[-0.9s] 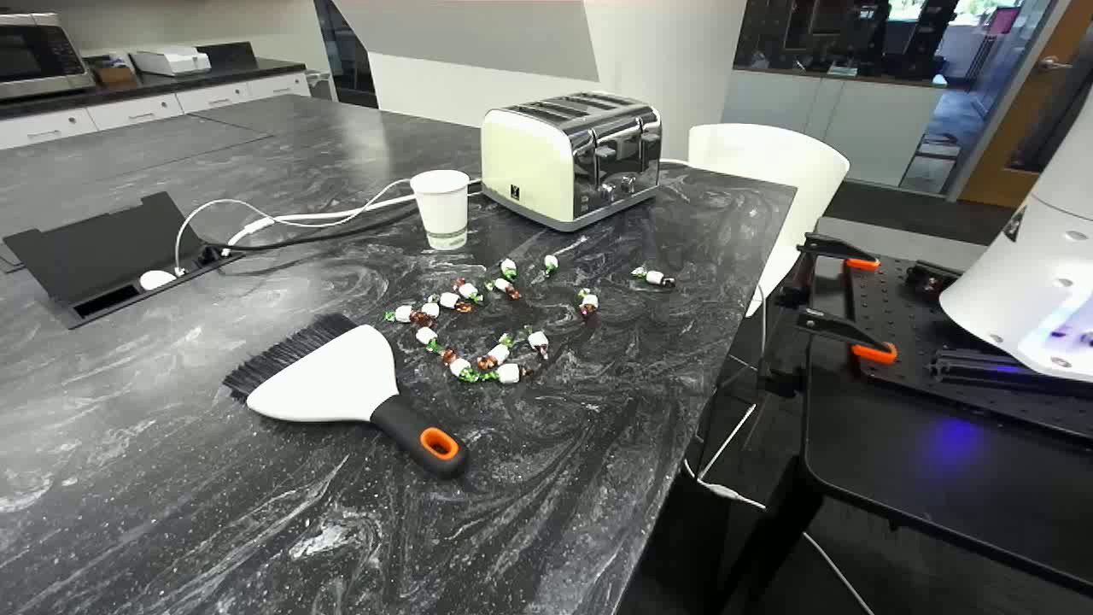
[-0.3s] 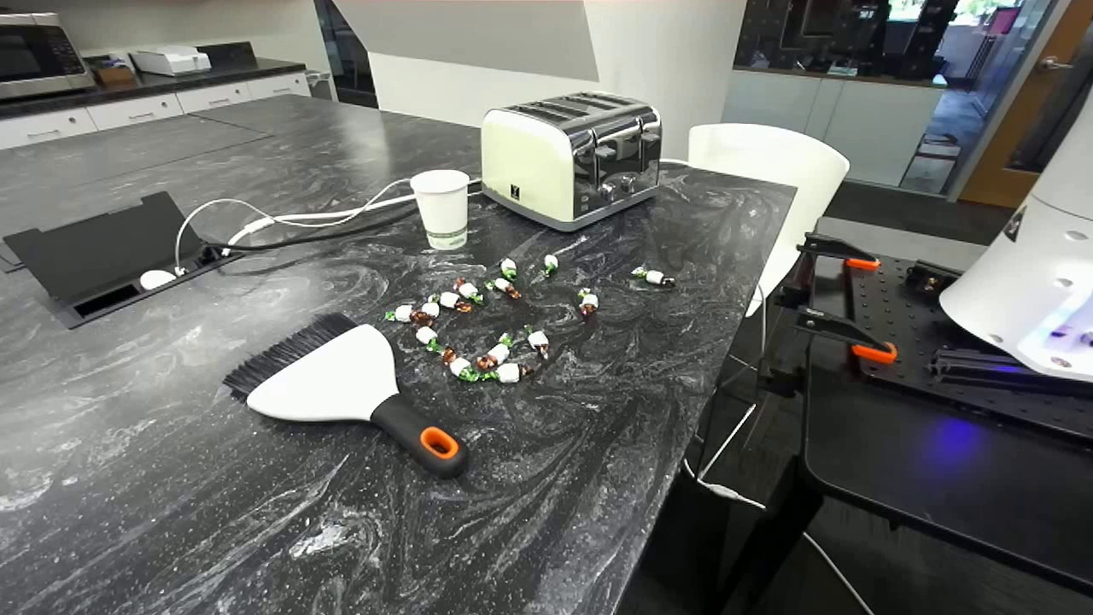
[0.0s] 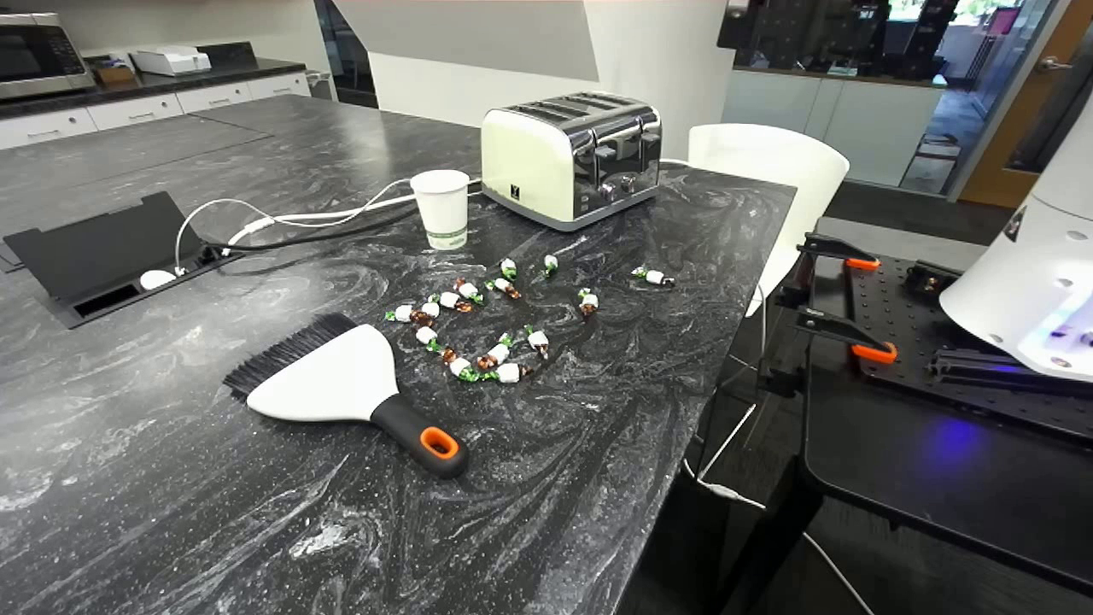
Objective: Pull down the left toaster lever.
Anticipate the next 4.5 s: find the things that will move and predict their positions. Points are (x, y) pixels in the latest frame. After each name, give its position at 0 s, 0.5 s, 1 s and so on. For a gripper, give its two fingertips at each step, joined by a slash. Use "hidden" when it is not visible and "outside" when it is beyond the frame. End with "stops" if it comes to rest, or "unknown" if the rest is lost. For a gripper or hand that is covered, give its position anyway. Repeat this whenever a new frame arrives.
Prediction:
black toaster lever: (605, 152) (605, 152) (605, 152) (605, 152) (605, 152) (605, 154) (604, 165) (603, 186) stops
gripper: (734, 47)/(726, 47) (667, 85)/(652, 92) (629, 123)/(626, 124) (624, 139)/(624, 139) (617, 148)/(616, 148) (609, 151)/(608, 151) (608, 160)/(607, 160) (609, 182)/(609, 182) stops

